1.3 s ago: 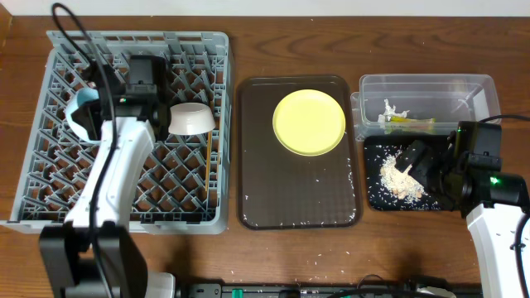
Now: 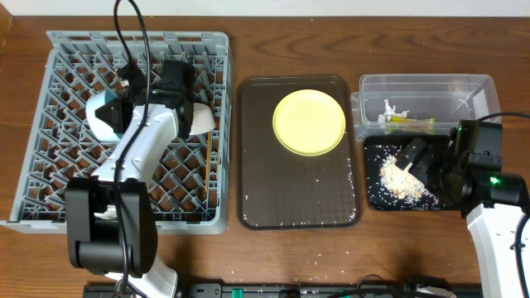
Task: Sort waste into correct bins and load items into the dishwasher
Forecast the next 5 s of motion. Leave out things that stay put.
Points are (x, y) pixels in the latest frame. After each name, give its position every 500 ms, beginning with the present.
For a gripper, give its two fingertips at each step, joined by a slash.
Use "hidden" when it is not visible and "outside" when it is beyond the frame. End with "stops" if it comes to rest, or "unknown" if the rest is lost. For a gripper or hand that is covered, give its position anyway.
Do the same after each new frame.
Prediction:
light blue bowl: (104, 116) hidden hidden hidden (137, 127) (137, 127) hidden hidden (137, 127) stops
yellow plate: (309, 123) (309, 123) (309, 123) (309, 123) (310, 125) (288, 127) (192, 82) (200, 73) (207, 63) stops
robot's left gripper: (103, 105)/(104, 105) (125, 119)/(130, 119) (136, 121)/(161, 118) (229, 115)/(255, 118) (279, 126)/(297, 127) (279, 116)/(280, 116) (145, 67)/(147, 67) (167, 54)/(168, 54) (162, 49)/(187, 47) (138, 132)/(187, 130) (129, 139)/(183, 137)
robot's right gripper: (400, 154)/(432, 180) (400, 155)/(432, 181) (400, 157)/(432, 184) (399, 158)/(432, 184) (398, 159)/(430, 185) (398, 160)/(430, 186) (398, 158)/(431, 184) (398, 159)/(430, 185) (398, 161)/(430, 187) (388, 156)/(427, 154) (390, 159)/(431, 157)

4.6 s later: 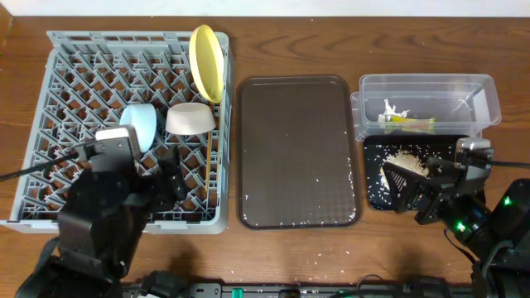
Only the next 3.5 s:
robot's left gripper: (133, 137)/(183, 135) (129, 139)/(183, 137) (129, 139)/(184, 137) (129, 139)/(184, 137) (125, 143)/(180, 140) (129, 143)/(178, 142) (149, 162)/(192, 163) (151, 163)/(194, 164)
robot's right gripper: (388, 163)/(427, 159) (389, 155)/(433, 149) (375, 183)/(417, 173) (374, 177)/(416, 166) stops

